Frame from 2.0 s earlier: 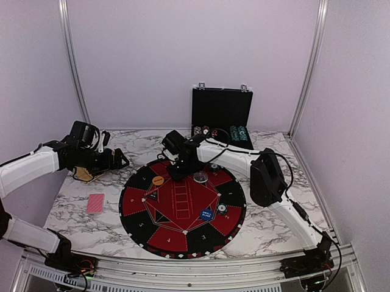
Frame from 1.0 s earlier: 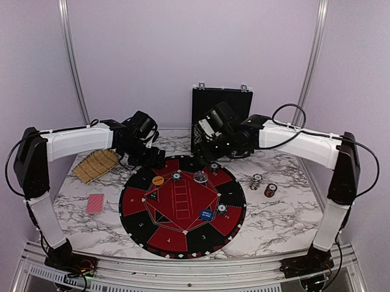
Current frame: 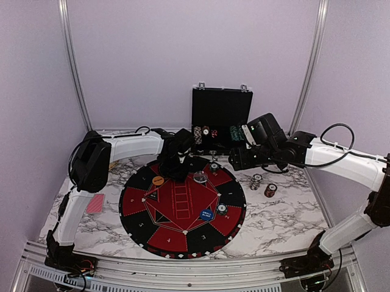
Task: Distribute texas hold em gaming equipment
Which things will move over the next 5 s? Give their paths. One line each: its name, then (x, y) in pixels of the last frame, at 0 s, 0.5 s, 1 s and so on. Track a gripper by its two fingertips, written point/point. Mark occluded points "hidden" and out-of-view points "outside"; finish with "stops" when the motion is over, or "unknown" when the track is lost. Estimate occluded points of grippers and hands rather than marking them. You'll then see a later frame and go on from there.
left gripper: (174, 179)/(182, 178) (173, 179)/(181, 177) (167, 175)/(175, 173) (154, 167)/(162, 166) (153, 165)/(163, 164) (152, 156)/(165, 153) (149, 144)/(153, 139) (136, 156)/(141, 150) (133, 155)/(138, 148) stops
right gripper: (229, 161)/(235, 170) (229, 161)/(235, 170) (229, 161)/(235, 170) (229, 162)/(234, 171) (229, 163)/(234, 172) (234, 164)/(240, 173) (250, 168)/(254, 176) (252, 173)/(256, 181) (249, 174)/(255, 180) stops

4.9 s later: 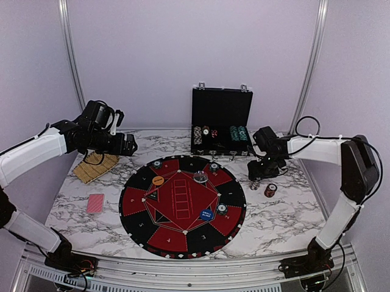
black and white poker chip stack: (257, 178) (257, 178) hidden hidden hidden (222, 173) stops
right gripper: (249, 175)/(255, 181) (250, 177)/(256, 181) (251, 175)/(256, 178) (244, 170)/(249, 173) (224, 171)/(230, 174) (217, 173)/(224, 176) (216, 173)/(224, 176) (217, 167)/(224, 172) (228, 166)/(234, 172) (241, 172)/(247, 178) (246, 176)/(252, 182)

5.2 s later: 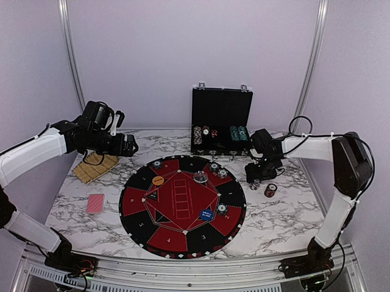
black and white poker chip stack: (255, 182) (255, 182) (255, 182) (255, 179) hidden hidden hidden hidden hidden (236, 210) (236, 210)
right gripper: (246, 177)/(253, 183) (248, 179)/(255, 184) (250, 181)/(256, 184) (250, 179)/(256, 182) (247, 175)/(253, 179) (241, 189)/(246, 194) (235, 201)/(241, 205) (230, 210)/(236, 214) (230, 210)/(237, 214) (228, 209)/(237, 215) (233, 195)/(241, 202)

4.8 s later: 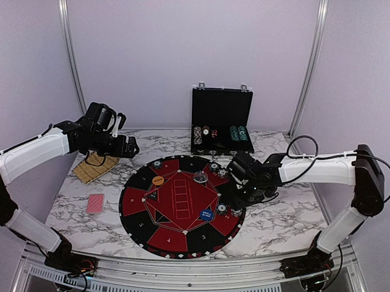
right gripper: (230, 202)/(238, 209) (240, 180)/(245, 187) (244, 179)/(250, 185) (247, 182)/(253, 188) (247, 183)/(254, 188) (246, 184)/(254, 189) (247, 185)/(254, 189) (248, 184)/(255, 187) (235, 178)/(241, 181) (202, 175)/(207, 179) (177, 190)/(184, 193)

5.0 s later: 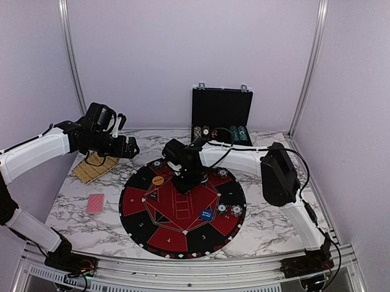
left gripper: (135, 156)/(139, 150) (136, 159)/(141, 152) (151, 167)/(157, 161) (180, 186)/(188, 180) (183, 192)/(191, 187) (182, 193)/(190, 190) (180, 188)/(188, 185) (178, 183)/(186, 180) (171, 172)/(178, 170) (168, 166)/(176, 165) (167, 165)/(177, 164)
right gripper: (177, 190)/(184, 193) (176, 191)/(185, 196) (180, 183)/(190, 190) (219, 162)/(226, 171) (224, 160)/(230, 169) (224, 159)/(231, 169) (225, 159)/(231, 168) (225, 158)/(232, 168) (225, 160)/(231, 169) (222, 161)/(229, 171) (221, 162)/(228, 172)

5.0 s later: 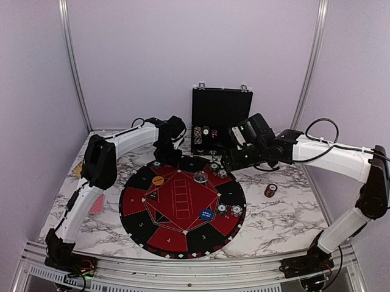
left gripper: (167, 165)/(177, 164) (166, 164)/(179, 162) (159, 158)/(168, 154) (151, 152)/(157, 146) (146, 155)/(152, 147) (141, 159)/(146, 150) stops
right gripper: (221, 162)/(228, 172) (221, 160)/(228, 170) (237, 166)/(242, 175) (254, 171)/(256, 181) (258, 177)/(261, 186) (262, 183)/(266, 191) (264, 185)/(268, 192) (265, 187)/(269, 191) (266, 182)/(270, 186) (254, 174)/(258, 178) (223, 179)/(229, 183)

